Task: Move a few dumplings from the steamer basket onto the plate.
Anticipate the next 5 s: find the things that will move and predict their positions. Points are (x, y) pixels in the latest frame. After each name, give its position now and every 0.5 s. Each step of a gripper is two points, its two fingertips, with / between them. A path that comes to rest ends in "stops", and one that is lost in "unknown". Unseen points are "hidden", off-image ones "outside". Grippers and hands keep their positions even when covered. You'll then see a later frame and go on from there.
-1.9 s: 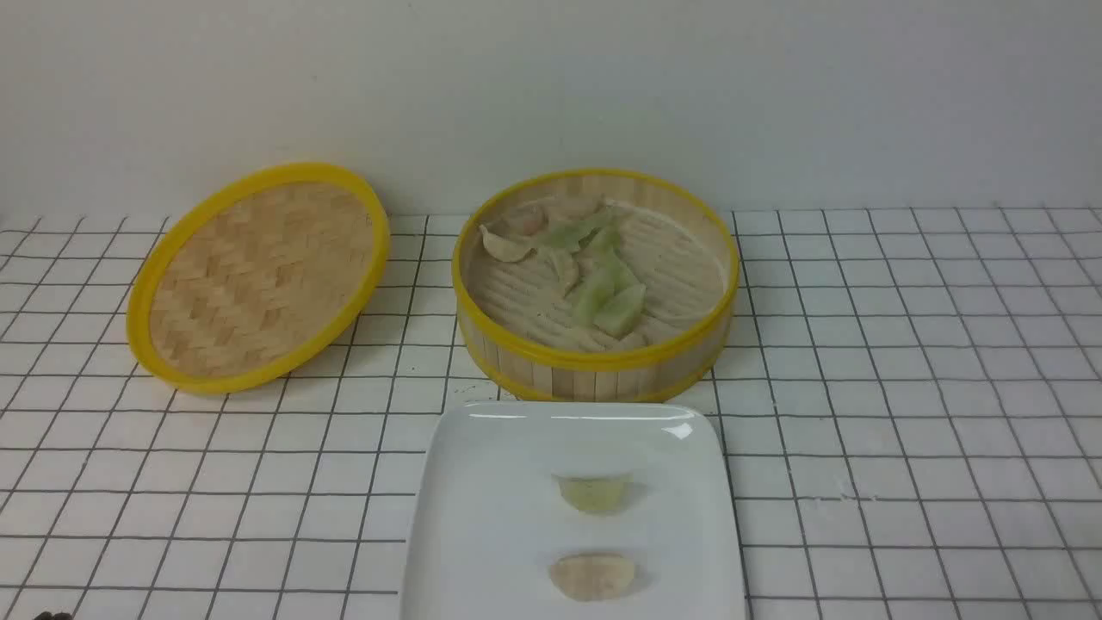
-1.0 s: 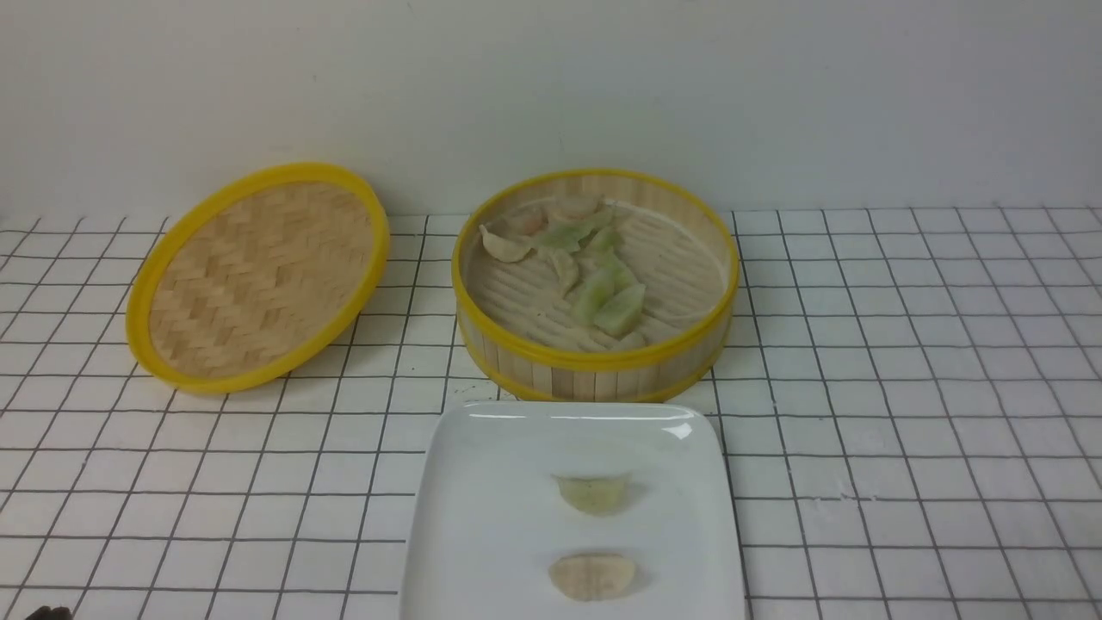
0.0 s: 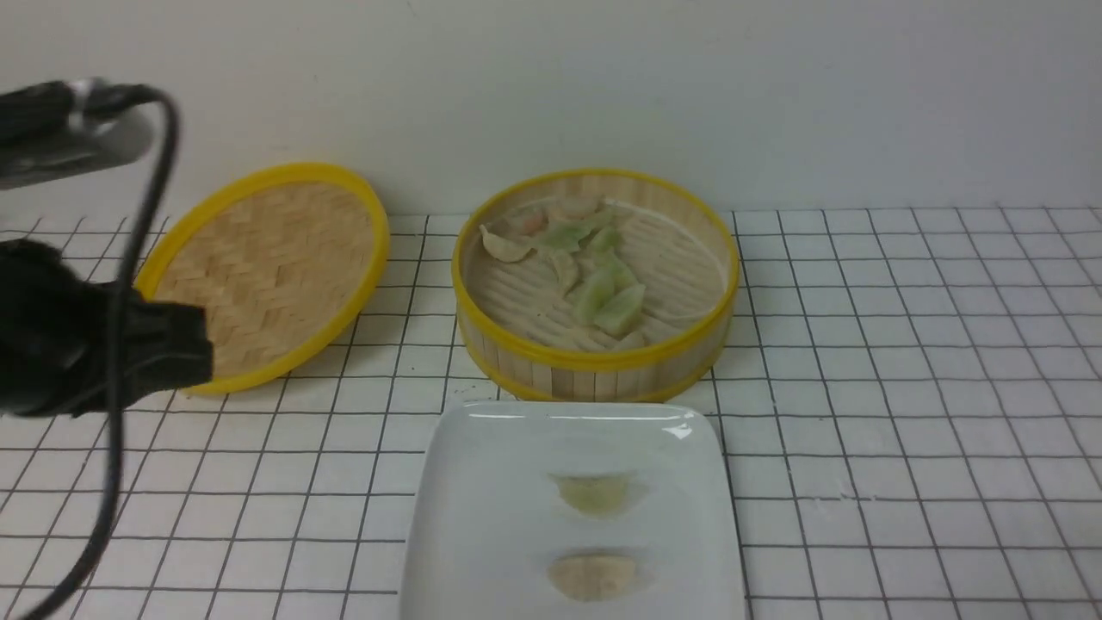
cream dumpling: (560, 269) (560, 269) (560, 269) hidden hidden (486, 174) hidden (553, 563) stops
robot's left gripper: (205, 361)/(205, 361) (420, 310)/(420, 310) (531, 236)/(531, 236) (549, 259)/(587, 264) (559, 274)/(574, 276) (490, 179)/(508, 184) (467, 443)/(487, 449) (493, 521)/(540, 543) (443, 356)/(443, 356) (262, 474)/(262, 474) (223, 490)/(223, 490)
robot's right gripper: outside outside outside outside outside outside outside (1046, 414)/(1046, 414) (770, 230)/(775, 229) (628, 277)/(674, 273) (609, 296)/(623, 295)

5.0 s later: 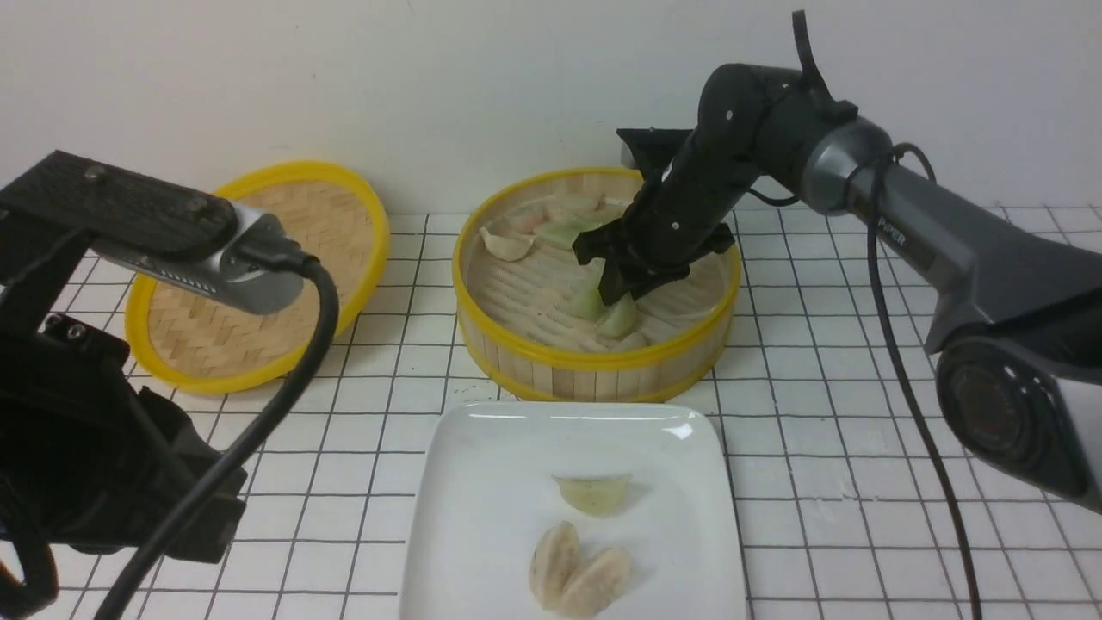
green dumpling: (620, 313) (668, 349) (689, 419) (681, 488) stops
robot's left gripper: (223, 490)/(223, 490) (209, 481)/(209, 481) (220, 460)/(220, 460) (231, 436)/(231, 436) (274, 329)/(274, 329) (346, 224)/(346, 224) (293, 286)/(293, 286) (140, 404)/(140, 404) (136, 409)/(136, 409) (57, 576)/(57, 576) outside
robot's right gripper: (609, 296)/(623, 295) (640, 191)/(651, 190) (683, 441)/(695, 439) (646, 453)/(692, 444) (894, 309)/(897, 308) outside outside outside outside outside outside

